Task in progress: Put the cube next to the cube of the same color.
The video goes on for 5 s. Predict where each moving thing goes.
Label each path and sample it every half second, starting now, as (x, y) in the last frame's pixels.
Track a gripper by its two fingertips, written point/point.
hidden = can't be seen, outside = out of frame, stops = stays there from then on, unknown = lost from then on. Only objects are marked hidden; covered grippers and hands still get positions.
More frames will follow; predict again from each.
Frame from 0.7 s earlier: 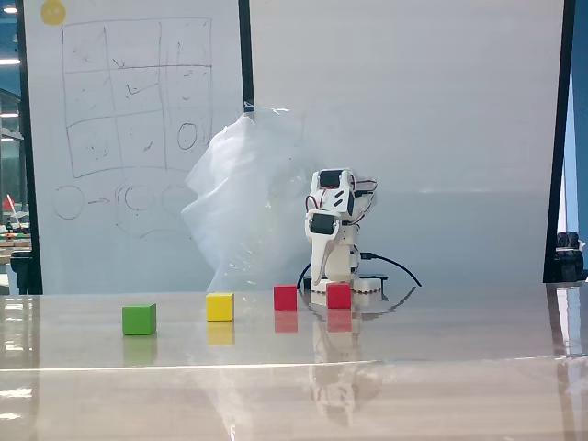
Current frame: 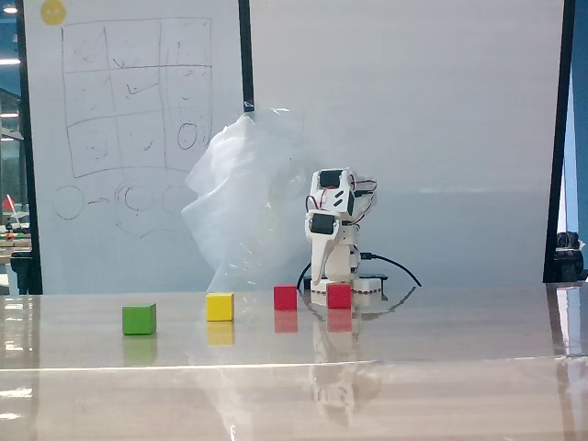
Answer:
red cube: (339, 296) (339, 296) (339, 296) (339, 296) (339, 296) (339, 296) (339, 296) (339, 296) (339, 296) (338, 296) (327, 285)
white robot gripper: (315, 284)/(317, 283) (315, 284)/(317, 283) (315, 284)/(317, 283) (315, 277)/(316, 277) (312, 245)/(314, 246) (322, 238)/(324, 240) (341, 256)/(341, 261) (350, 272)/(350, 277) (345, 285)/(345, 287) (339, 299)/(340, 298) (323, 296)/(326, 294)

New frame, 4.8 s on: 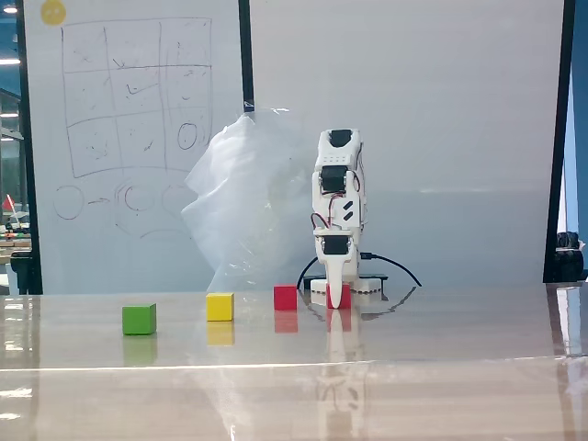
red cube: (338, 296) (310, 269) (281, 243) (268, 246) (264, 270) (261, 293) (260, 298) stops
white robot gripper: (335, 307)/(337, 304) (305, 280)/(310, 278) (276, 254)/(284, 252) (261, 257)/(271, 255) (257, 281)/(267, 278) (253, 304)/(263, 301) (255, 272)/(263, 273) (258, 225)/(266, 232) (349, 187)/(347, 198) (347, 215)/(346, 219) (329, 284)/(330, 283)

